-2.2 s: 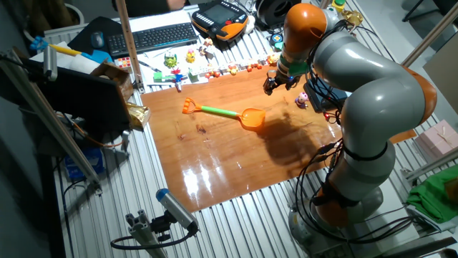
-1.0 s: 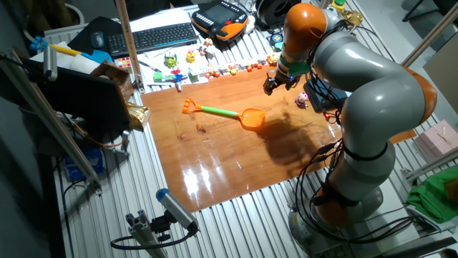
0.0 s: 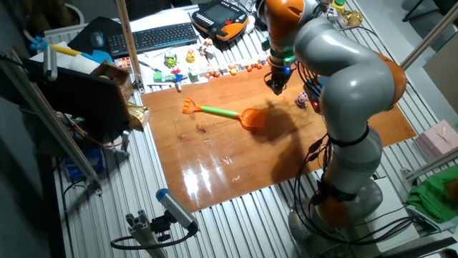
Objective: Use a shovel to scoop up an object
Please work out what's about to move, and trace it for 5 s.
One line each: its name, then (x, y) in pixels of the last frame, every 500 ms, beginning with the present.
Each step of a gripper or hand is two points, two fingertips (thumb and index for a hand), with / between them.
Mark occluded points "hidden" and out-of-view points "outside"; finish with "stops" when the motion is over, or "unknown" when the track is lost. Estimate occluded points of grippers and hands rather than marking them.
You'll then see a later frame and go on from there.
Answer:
black two-finger gripper: (276, 90)/(278, 95) (276, 90)/(278, 95) (276, 90)/(278, 95) (276, 90)/(278, 95) (276, 90)/(278, 95) (276, 90)/(278, 95) (265, 95)/(268, 99) (252, 101)/(255, 105) (240, 106)/(244, 111) (235, 107)/(240, 112) (235, 107)/(240, 111)

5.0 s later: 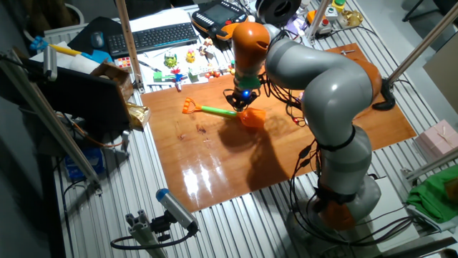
black two-finger gripper: (235, 107)/(240, 111) (234, 106)/(240, 111) (234, 105)/(240, 110) (233, 104)/(240, 110) (233, 103)/(240, 110) (231, 105)/(238, 111) (227, 106)/(235, 114) (225, 107)/(232, 116) (224, 107)/(231, 116) stops

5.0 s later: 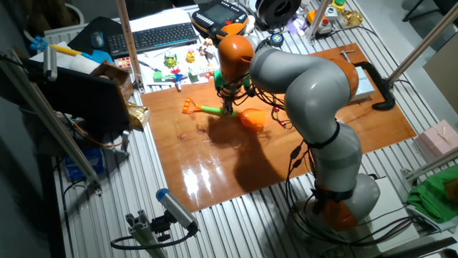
orange and green toy shovel: (225, 113) (225, 113) (225, 113) (225, 112) (225, 112) (227, 111) (232, 108) (238, 105) (243, 105) (247, 105) (251, 106)
black two-finger gripper: (225, 107)/(228, 115) (224, 107)/(225, 116) (223, 108)/(223, 116) (224, 108)/(224, 115) (225, 109)/(225, 115) (226, 109)/(227, 114) (231, 107)/(233, 112) (236, 105)/(238, 110) (241, 105)/(243, 110) (245, 104)/(247, 110) (249, 104)/(251, 110)

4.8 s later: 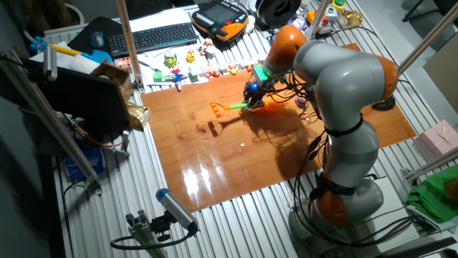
orange and green toy shovel: (249, 105) (254, 106) (257, 107) (260, 108) (260, 108) (258, 108) (258, 107) (262, 106) (268, 106) (271, 108) (275, 109)
black two-finger gripper: (247, 104)/(249, 110) (252, 105)/(254, 110) (255, 105)/(257, 111) (258, 107)/(260, 113) (258, 107)/(260, 113) (255, 106)/(257, 112) (256, 106)/(258, 111) (260, 104)/(262, 110) (266, 104)/(268, 110) (270, 106)/(273, 112) (274, 107)/(277, 112)

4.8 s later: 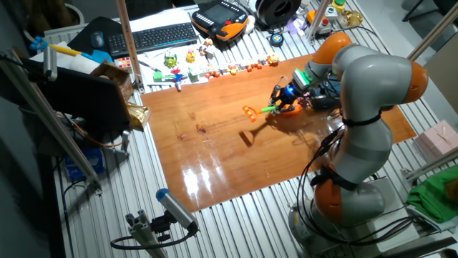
orange and green toy shovel: (273, 109) (276, 108) (279, 108) (280, 108) (280, 107) (277, 107) (272, 106) (266, 108) (260, 111) (256, 115) (253, 119)
small pink figurine: (303, 100) (303, 100) (304, 100) (304, 100) (303, 100) (299, 100) (294, 101) (287, 103) (281, 107) (277, 111) (273, 114)
black two-finger gripper: (273, 107)/(276, 113) (276, 106)/(278, 112) (279, 105)/(281, 111) (279, 105)/(281, 111) (279, 105)/(281, 111) (276, 104)/(278, 110) (271, 104)/(274, 110) (264, 105)/(267, 111) (258, 108)/(260, 114) (254, 112)/(256, 118) (250, 116)/(252, 122)

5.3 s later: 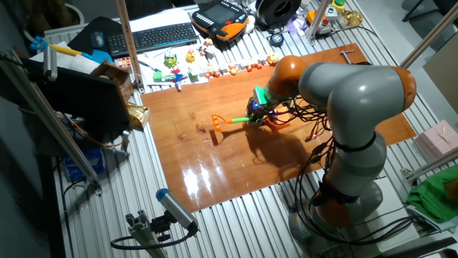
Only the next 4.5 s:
black two-finger gripper: (248, 118)/(250, 123) (247, 119)/(249, 124) (248, 117)/(250, 123) (249, 115)/(253, 121) (251, 113)/(256, 119) (257, 107)/(263, 114) (264, 102)/(271, 108) (265, 102)/(274, 107) (263, 104)/(271, 108) (262, 105)/(270, 109)
human hand: outside outside outside outside outside outside outside outside (177, 12)/(176, 19) (180, 21)/(181, 29)

